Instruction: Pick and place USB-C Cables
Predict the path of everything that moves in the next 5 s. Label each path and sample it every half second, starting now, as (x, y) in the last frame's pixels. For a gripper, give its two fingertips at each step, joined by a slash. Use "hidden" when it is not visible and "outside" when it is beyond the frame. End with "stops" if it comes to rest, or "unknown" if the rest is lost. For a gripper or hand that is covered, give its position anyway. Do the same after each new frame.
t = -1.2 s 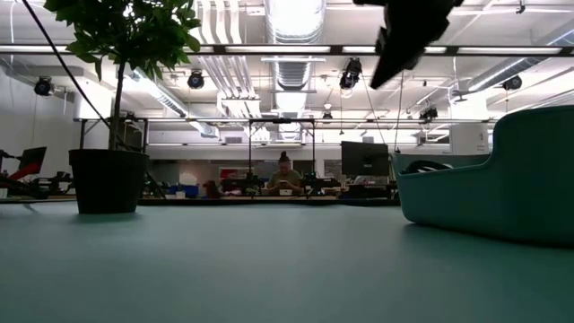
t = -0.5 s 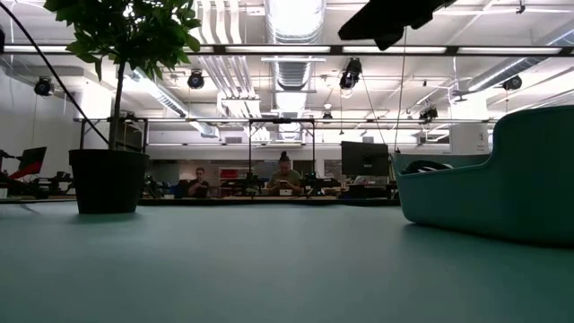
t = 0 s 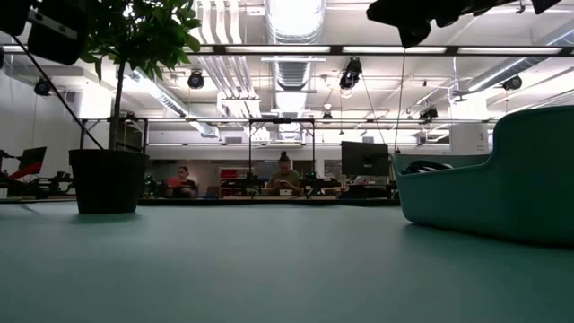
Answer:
robot's left gripper: outside (78, 38)/(76, 37) (111, 49)/(110, 48) (140, 80)/(139, 80) (139, 101)/(138, 100) (144, 101)/(143, 100) (145, 104)/(144, 103) stops
robot's right gripper: (369, 7)/(368, 9) (374, 7)/(373, 8) (374, 7)/(373, 8) (374, 7)/(373, 9) (374, 7)/(373, 9) outside/(372, 0) outside (427, 5)/(426, 6) outside (477, 15)/(474, 15) (473, 28)/(470, 30)

